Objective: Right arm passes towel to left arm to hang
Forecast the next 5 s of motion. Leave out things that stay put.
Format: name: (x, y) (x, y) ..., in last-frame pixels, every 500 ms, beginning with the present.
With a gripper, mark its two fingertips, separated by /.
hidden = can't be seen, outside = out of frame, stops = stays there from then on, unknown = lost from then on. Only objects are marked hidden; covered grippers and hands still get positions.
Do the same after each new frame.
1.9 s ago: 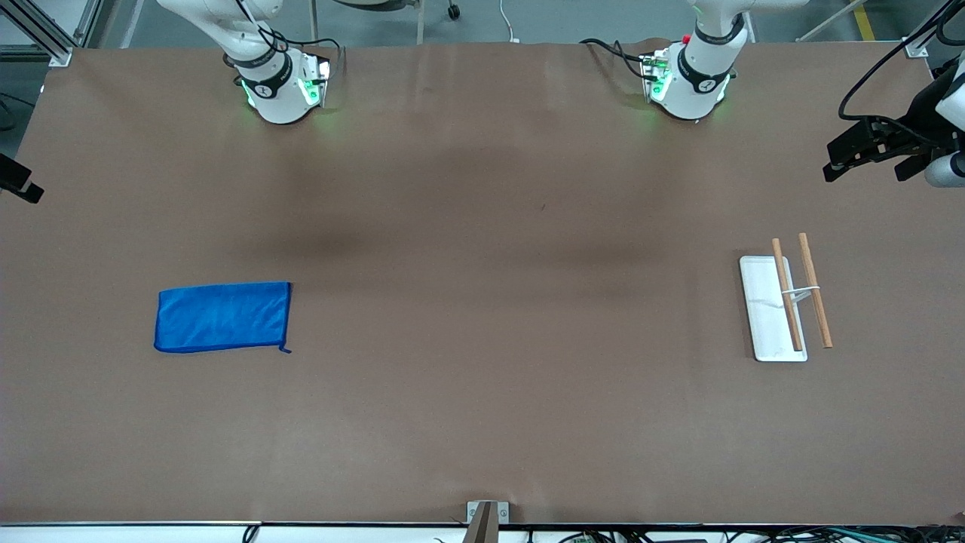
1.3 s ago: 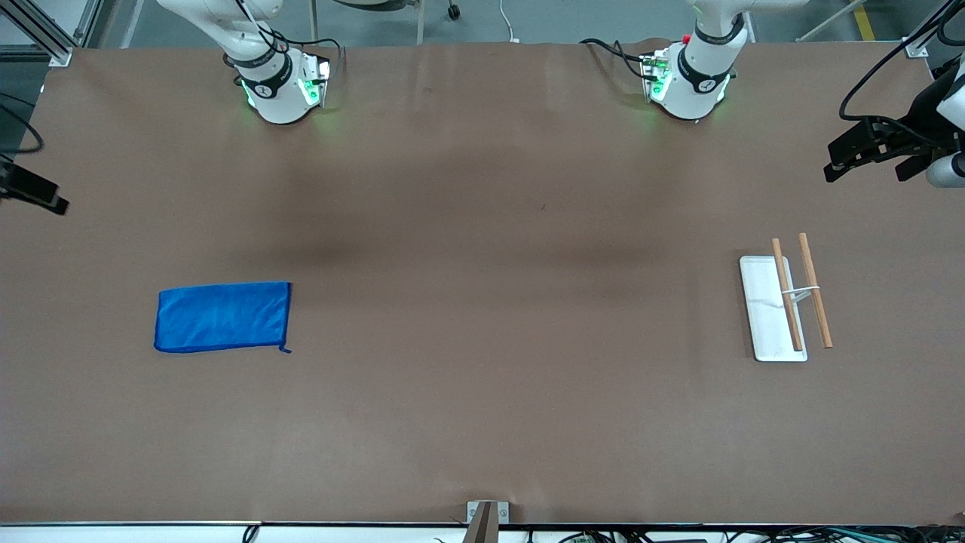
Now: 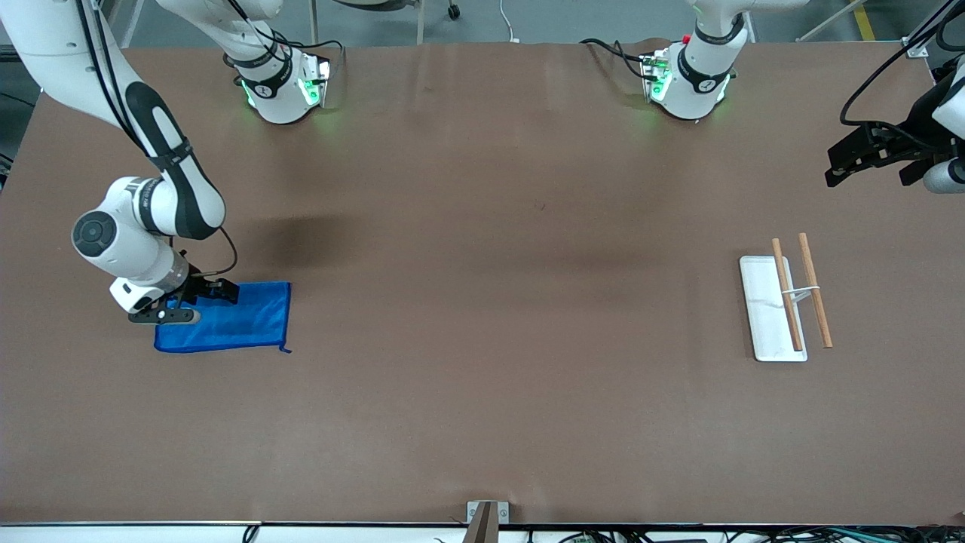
blue towel: (223, 317) (222, 317) (223, 312) (231, 307) (271, 297) (370, 276) (459, 233) (490, 216) (521, 199) (548, 183) (551, 180)
robot's left gripper: (831, 181)/(898, 179) (833, 178)/(901, 177) (833, 181)/(901, 180) (832, 181)/(900, 180) (826, 180)/(893, 180) (779, 164)/(834, 173) (704, 150)/(741, 166) (651, 148)/(670, 170) (626, 156)/(628, 176) (572, 175)/(569, 192) (577, 177)/(567, 194)
robot's right gripper: (193, 300)/(231, 299) (206, 305)/(237, 304) (219, 302)/(225, 302) (213, 291)/(219, 291) (248, 282)/(254, 282) (353, 262)/(357, 261) (455, 213)/(458, 210) (520, 180)/(523, 176) (537, 168)/(538, 164) (545, 163)/(546, 159) (551, 155)/(553, 151)

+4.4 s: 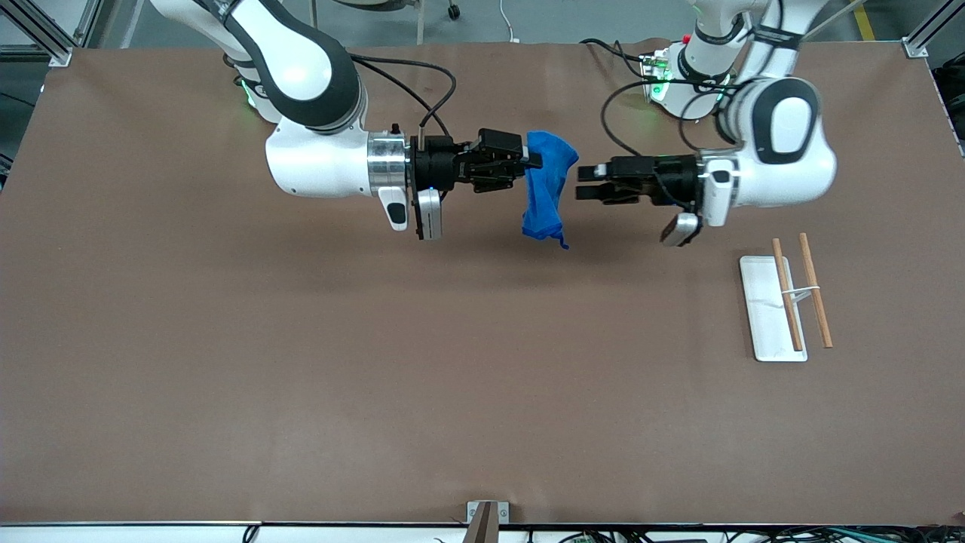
blue towel: (547, 184) (550, 180) (552, 178) (551, 179) (551, 180) (554, 181) (554, 192) (563, 231) (626, 253) (725, 276) (810, 296)
robot's left gripper: (579, 175)/(577, 192) (576, 176)/(568, 193) (575, 183)/(563, 199) (568, 180)/(557, 196) (569, 190)/(560, 202) (564, 200)/(564, 201) (566, 200)/(566, 200) (579, 203)/(579, 203) (661, 225)/(661, 226) (805, 251)/(805, 251) (887, 292)/(888, 292)
robot's right gripper: (544, 164)/(546, 159) (551, 156)/(553, 151) (551, 156)/(553, 151) (552, 156)/(553, 151) (551, 156)/(553, 151) (551, 156)/(553, 151) (547, 165)/(549, 156) (441, 240)/(460, 221) (279, 307)/(307, 299) (138, 311)/(181, 311) (26, 251)/(83, 254)

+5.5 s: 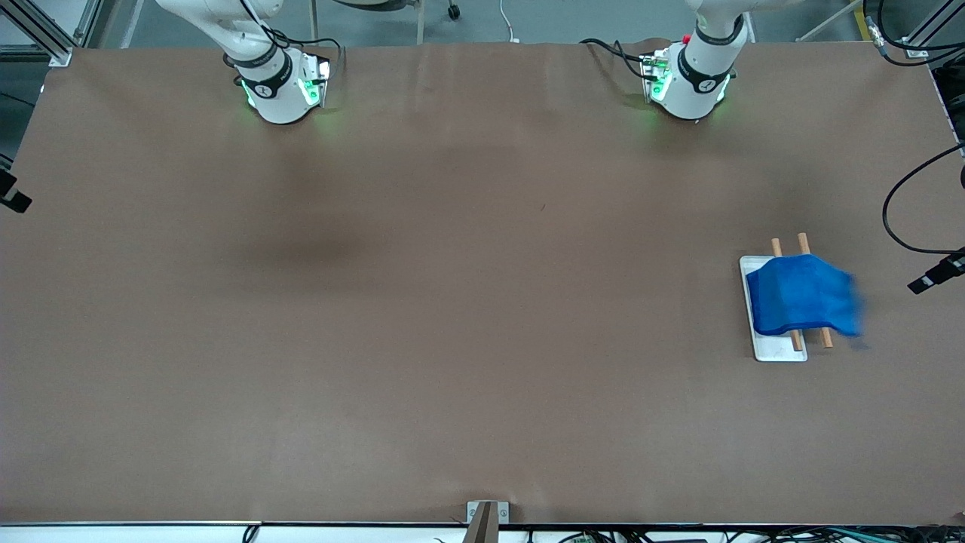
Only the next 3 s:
robot's left gripper: (913, 291)/(916, 289) (928, 285)/(944, 274) (905, 264)/(950, 262) (831, 216)/(889, 215) (853, 184)/(921, 185) (847, 167)/(915, 164) (837, 165)/(904, 165)

